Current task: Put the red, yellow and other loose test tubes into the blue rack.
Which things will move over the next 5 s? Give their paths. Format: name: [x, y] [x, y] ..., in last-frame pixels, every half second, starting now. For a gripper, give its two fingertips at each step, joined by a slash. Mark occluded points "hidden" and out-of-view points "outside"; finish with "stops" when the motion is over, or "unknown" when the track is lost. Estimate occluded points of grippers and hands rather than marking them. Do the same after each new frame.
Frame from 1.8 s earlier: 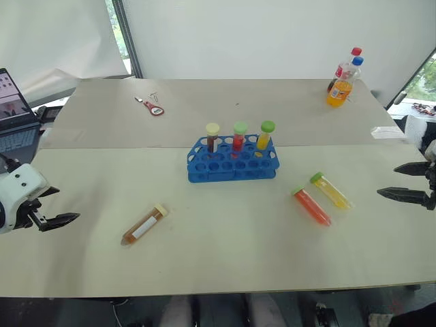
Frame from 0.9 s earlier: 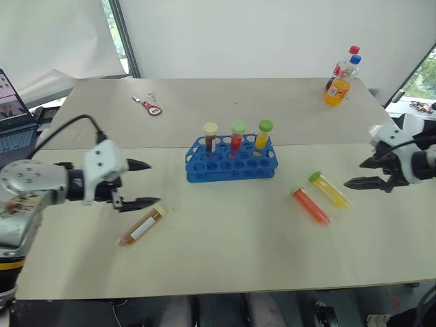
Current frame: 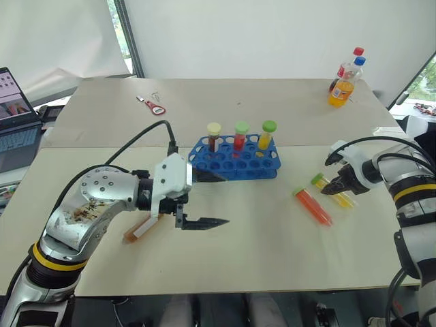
yellow test tube with green cap: [332, 191] [295, 159] [275, 145] [268, 144] [267, 145] [271, 154] [273, 157] [274, 157] [276, 157] [276, 157] hidden
red test tube with green cap: [312, 206] [316, 208] [316, 208] hidden hidden [314, 207] [314, 207] [315, 207] [315, 207] [269, 171] [243, 146]
left gripper: [228, 180]/[230, 221] [212, 159]/[223, 196] [209, 151]/[223, 186] [212, 150]/[226, 184] [213, 151]/[228, 183] [215, 152]/[230, 183] [212, 177]/[217, 213] [210, 202]/[207, 243] [213, 198]/[212, 239] [194, 166]/[204, 201] [185, 154]/[200, 185]
right gripper: [327, 164]/[320, 192] [294, 145]/[285, 157] [277, 136]/[266, 141] [271, 135]/[259, 139] [274, 143]/[252, 150] [280, 147]/[254, 156] [300, 161]/[278, 175] [317, 180]/[301, 198] [311, 190]/[300, 204] [269, 158]/[258, 165] [247, 136]/[235, 139]

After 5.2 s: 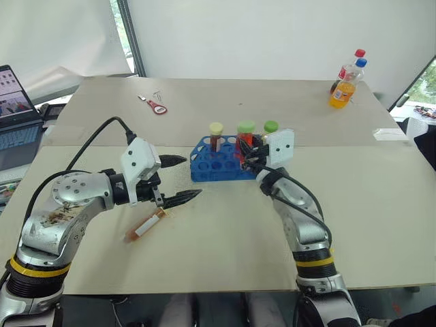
red test tube with green cap: [245, 145] [242, 146] [242, 151] [244, 154] [246, 157] [251, 157] [252, 157] stops
brown test tube with cream cap: [146, 224] [145, 225] [145, 225] [146, 224] [147, 224] [151, 220] [154, 218] [208, 161] [228, 138] [231, 141] [233, 146]
left gripper: [187, 159]/[202, 190] [188, 158]/[203, 189] [179, 167]/[194, 196] [164, 183]/[178, 209] [148, 198]/[162, 222] [151, 204]/[163, 222] [157, 209]/[166, 219] [210, 151]/[217, 160] [229, 127]/[238, 133] [231, 131]/[241, 137] [232, 136]/[243, 142]
right gripper: [250, 136]/[238, 138] [247, 139]/[234, 142] [245, 149]/[232, 157] [240, 164]/[230, 182] [236, 180]/[229, 206] [237, 191]/[232, 221] [240, 193]/[235, 225] [272, 175]/[257, 203] [275, 168]/[256, 191] [275, 176]/[256, 198] [277, 176]/[257, 197]

